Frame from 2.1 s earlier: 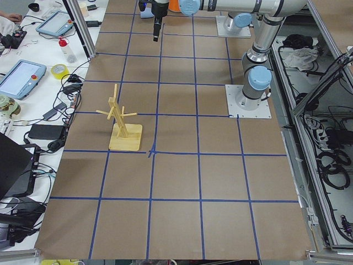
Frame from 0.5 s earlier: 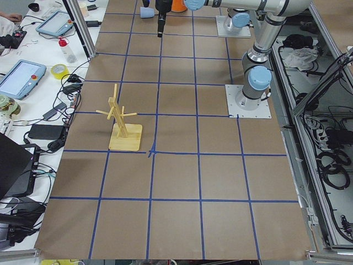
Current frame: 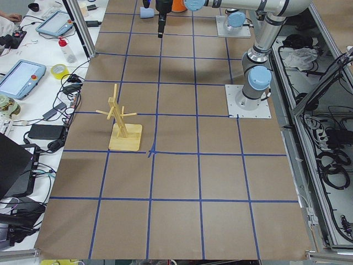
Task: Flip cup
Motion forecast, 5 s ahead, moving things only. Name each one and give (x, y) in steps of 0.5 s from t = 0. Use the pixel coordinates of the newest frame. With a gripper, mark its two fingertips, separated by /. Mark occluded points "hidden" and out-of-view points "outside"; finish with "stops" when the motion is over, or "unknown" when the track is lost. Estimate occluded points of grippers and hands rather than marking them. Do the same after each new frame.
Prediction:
light blue cup: (147, 13) (147, 13) (146, 13) (145, 15) (144, 25) (142, 38) (144, 48) (148, 54) (152, 61) stops
robot's left gripper: (160, 38)/(161, 28) (160, 39)/(161, 28) (160, 39)/(161, 28) (160, 39)/(161, 28) (160, 39)/(161, 28) (160, 39)/(161, 29) (160, 39)/(161, 28) (160, 39)/(161, 28) (160, 39)/(161, 29) (159, 37)/(160, 26) (153, 40)/(154, 27)
robot's right gripper: outside (145, 8)/(145, 1) (147, 17)/(147, 11) (147, 18)/(146, 13) (146, 31)/(141, 26) (148, 49)/(139, 45) (154, 57)/(143, 55) (159, 58)/(147, 57) (159, 38)/(146, 36) (164, 7)/(152, 2) outside

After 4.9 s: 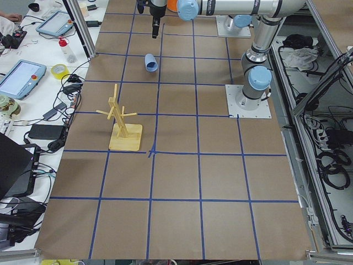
light blue cup: (151, 62) (151, 62) (152, 62) (152, 62) (151, 62) (151, 62) (150, 62) (149, 62) (145, 61) (139, 61) (135, 68)
robot's left gripper: (154, 39)/(155, 26) (152, 51)/(151, 36) (151, 61)/(148, 46) (152, 65)/(148, 51) (152, 67)/(148, 54) (154, 67)/(150, 54) (151, 65)/(148, 56) (148, 60)/(147, 58) (142, 53)/(142, 52) (136, 53)/(136, 53) (133, 67)/(133, 66)

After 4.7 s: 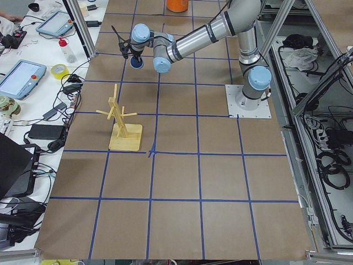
light blue cup: (137, 61) (134, 71) (131, 81) (130, 87) (130, 89) stops
robot's left gripper: (135, 57)/(134, 56) (132, 70)/(132, 69) (130, 78)/(130, 77) (129, 81)/(129, 81) (128, 83)/(128, 82) (129, 84)/(129, 83) (129, 87)/(131, 77) (138, 75)/(140, 64) (153, 51)/(155, 41) (164, 38)/(166, 28) (167, 38)/(169, 28)

